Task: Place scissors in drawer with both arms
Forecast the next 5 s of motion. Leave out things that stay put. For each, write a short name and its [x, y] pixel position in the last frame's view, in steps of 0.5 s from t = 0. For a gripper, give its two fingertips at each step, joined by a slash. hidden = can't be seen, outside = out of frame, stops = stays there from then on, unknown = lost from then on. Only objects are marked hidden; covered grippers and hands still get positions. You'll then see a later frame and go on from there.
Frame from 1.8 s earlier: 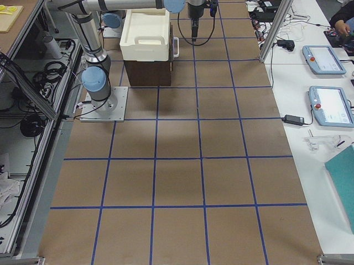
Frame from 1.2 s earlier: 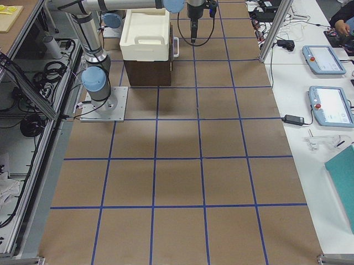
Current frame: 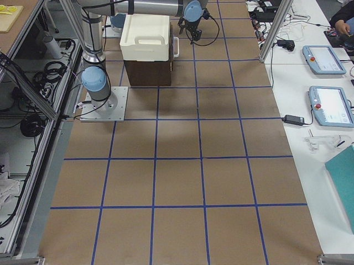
wooden drawer with white handle: [157, 50] [157, 50] [157, 50] [157, 50] [157, 50] [157, 50] [157, 50] [158, 50] [160, 50] [164, 50] [168, 50]
robot's left gripper: outside outside outside [197, 1]/[187, 2] [197, 7]/[188, 7] [196, 9]/[187, 9] [196, 11]/[188, 11] [194, 11]/[190, 11] [195, 9]/[192, 9] [197, 5]/[193, 5] [199, 2]/[196, 2]
robot's right gripper: [181, 34]/[191, 44] [181, 39]/[193, 45] [180, 43]/[191, 48] [176, 45]/[187, 50] [175, 47]/[185, 52] [175, 49]/[185, 54] [175, 50]/[185, 55] [175, 51]/[185, 55] [179, 53]/[186, 55] [182, 54]/[188, 56] [187, 54]/[192, 56]

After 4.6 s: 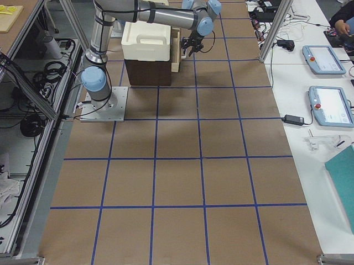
wooden drawer with white handle: [165, 50] [169, 50] [173, 50] [177, 50] [180, 51] [183, 51] [185, 51] stops
robot's right gripper: [183, 54]/[189, 56] [188, 54]/[192, 55] [191, 55]/[196, 56] [194, 55]/[198, 56] [198, 55]/[202, 55] [201, 55]/[205, 55] [203, 55]/[208, 55] [205, 55]/[210, 55] [204, 53]/[214, 53] [205, 48]/[219, 48] [202, 38]/[218, 38]

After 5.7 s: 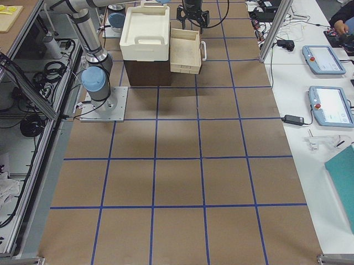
orange-handled scissors: hidden hidden [191, 23] [190, 27] [187, 37] [185, 45] [184, 49] [182, 52] stops
robot's left gripper: outside [198, 6]/[194, 6] [195, 17]/[191, 17] [193, 27]/[189, 27] [191, 37]/[186, 37] [187, 43]/[183, 44] [185, 49]/[181, 49] [183, 52]/[179, 52] [183, 53]/[179, 53] [184, 53]/[178, 53] [187, 49]/[178, 49]
robot's right gripper: [185, 29]/[202, 33] [178, 28]/[192, 34] [178, 23]/[188, 32] [179, 21]/[186, 31] stops

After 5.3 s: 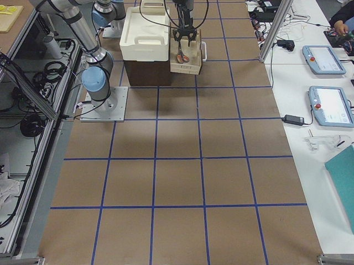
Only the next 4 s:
robot's left gripper: [189, 45]/[180, 46] [195, 32]/[186, 33] [201, 16]/[193, 17] outside/[194, 1] outside outside outside stops

